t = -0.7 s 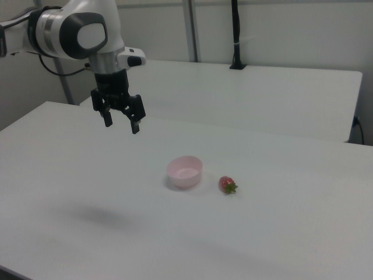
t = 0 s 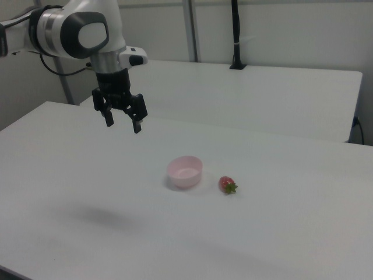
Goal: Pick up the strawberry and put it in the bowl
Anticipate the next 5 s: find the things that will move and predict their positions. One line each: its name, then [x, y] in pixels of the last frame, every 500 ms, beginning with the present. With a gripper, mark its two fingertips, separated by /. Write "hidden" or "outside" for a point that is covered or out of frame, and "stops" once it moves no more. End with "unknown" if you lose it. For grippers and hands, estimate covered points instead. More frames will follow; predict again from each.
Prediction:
red strawberry: [228, 185] [228, 185] [228, 185] [228, 185] [228, 185] [228, 185] [227, 186] [227, 186] [226, 185] [225, 180] [221, 164]
gripper: [138, 131]/[113, 126] [166, 135]/[138, 131] [227, 151]/[199, 147] [249, 172]/[221, 169] [241, 183]/[215, 181] [239, 186]/[219, 184] [238, 185]/[223, 184] [239, 177]/[225, 176] [240, 186]/[218, 184] [234, 188]/[223, 186] [237, 182]/[225, 181]

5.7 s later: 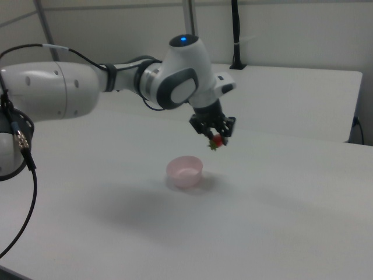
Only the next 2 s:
red strawberry: [216, 142] [194, 163] [184, 171] stops
gripper: [227, 144]/[216, 143] [193, 151]/[181, 149] [195, 157]/[170, 155] [176, 136]/[152, 133] [140, 120]/[113, 115]

